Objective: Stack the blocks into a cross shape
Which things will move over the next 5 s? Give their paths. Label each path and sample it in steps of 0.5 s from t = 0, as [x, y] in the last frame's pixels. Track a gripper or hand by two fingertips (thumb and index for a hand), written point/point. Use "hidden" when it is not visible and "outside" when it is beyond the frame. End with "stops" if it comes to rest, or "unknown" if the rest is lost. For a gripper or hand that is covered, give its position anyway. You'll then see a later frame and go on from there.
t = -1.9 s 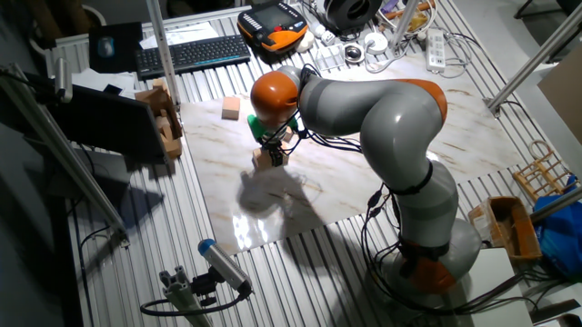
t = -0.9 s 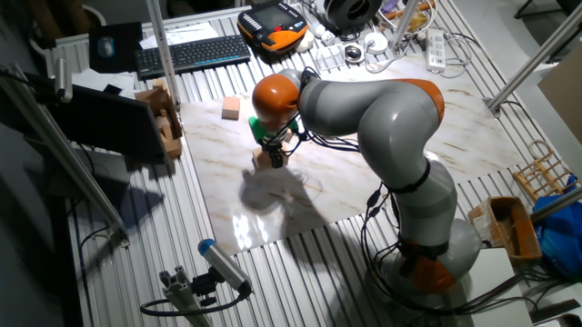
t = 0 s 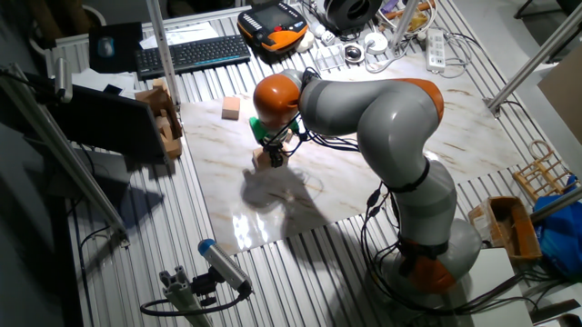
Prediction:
long wooden block: [270, 158] [270, 158] [270, 158] [272, 152] [277, 143] [286, 136] [289, 135] [289, 134] [287, 130] [286, 125] [286, 122]
gripper: [268, 148]/[274, 164] [268, 150]/[274, 163] [268, 149]/[274, 163] [269, 145]/[275, 159] [275, 134]/[281, 148] [286, 128]/[292, 142] [285, 128]/[292, 142] [285, 128]/[292, 142] [285, 125]/[291, 139] [282, 119]/[288, 132] [282, 116]/[288, 130]

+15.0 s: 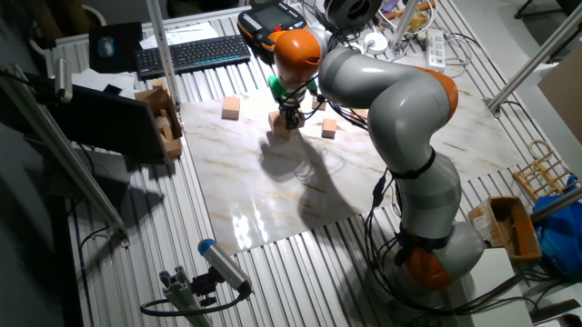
gripper: [283, 114]/[288, 127] [283, 114]/[288, 127] [283, 114]/[288, 127] [283, 114]/[288, 127] [283, 114]/[288, 127] [283, 114]/[288, 127] [283, 113]/[289, 128] [283, 113]/[289, 128] [282, 110]/[289, 128] [282, 105]/[290, 125] [279, 103]/[286, 119]

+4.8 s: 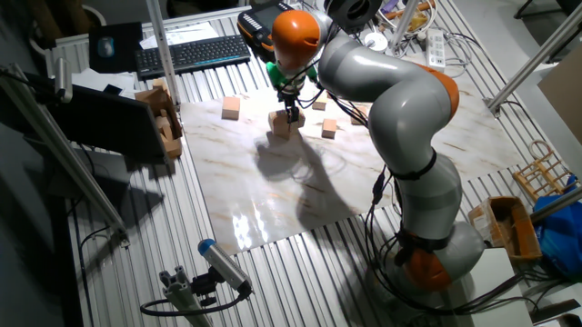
wooden cube: [231, 108] [231, 110] [232, 111] [236, 117] [256, 142] [272, 161] stops
human hand: outside outside outside [240, 93]/[225, 99] [247, 48]/[239, 56] [253, 11]/[249, 21] outside outside outside outside outside
gripper: [281, 102]/[289, 121] [277, 105]/[283, 117] [277, 111]/[280, 114] [274, 113]/[274, 113] [278, 114]/[278, 114] [276, 118]/[276, 118] [270, 123]/[270, 123] [269, 129]/[269, 129] [270, 132]/[270, 132] [274, 138]/[274, 138] [272, 145]/[273, 146]

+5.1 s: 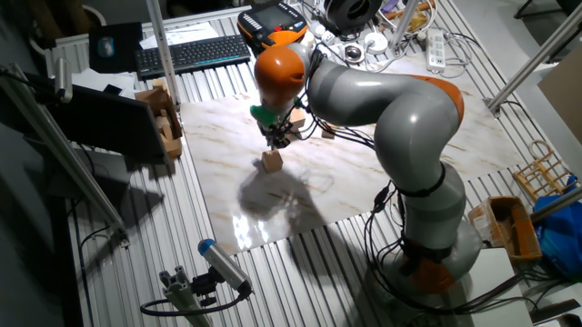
gripper: [271, 145]/[274, 147] [270, 141]/[278, 151] [270, 139]/[279, 157] [269, 141]/[279, 161] [271, 143]/[280, 164] [271, 146]/[280, 166] [271, 146]/[279, 167] stops

